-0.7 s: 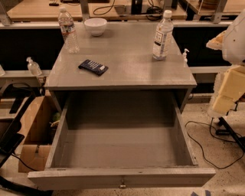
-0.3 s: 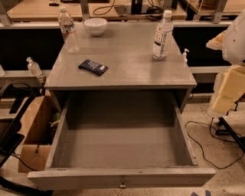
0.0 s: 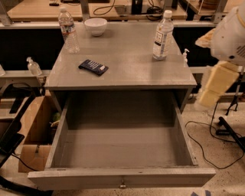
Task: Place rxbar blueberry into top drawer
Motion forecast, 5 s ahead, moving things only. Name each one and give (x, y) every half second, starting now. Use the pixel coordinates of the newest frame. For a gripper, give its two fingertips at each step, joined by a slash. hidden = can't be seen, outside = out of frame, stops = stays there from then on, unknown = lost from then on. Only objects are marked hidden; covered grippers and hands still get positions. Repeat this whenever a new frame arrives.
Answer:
robot gripper: (199, 107)/(196, 43) (169, 95)/(177, 39) (148, 83)/(165, 32) (138, 75)/(158, 26) (127, 71)/(150, 23) (107, 65)/(127, 21) (94, 67)/(114, 31) (86, 72)/(107, 44) (83, 75)/(103, 50) (81, 77)/(100, 54) (82, 75)/(97, 57)

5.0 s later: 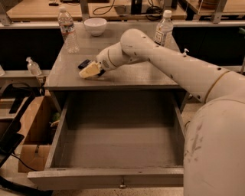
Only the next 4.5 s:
dark blue snack bar: (93, 67) (92, 69) (95, 65) (99, 59) (109, 58) (125, 81) (133, 100) (137, 117) (138, 122) (137, 122)
robot gripper: (82, 75)/(97, 57) (84, 71)/(93, 60) (87, 66)/(94, 57) (92, 60)/(99, 50) (101, 59)/(108, 47) (117, 82)/(124, 70) (126, 101)/(132, 90) (131, 118)/(136, 108) (132, 124)/(137, 114) (131, 124)/(136, 114)

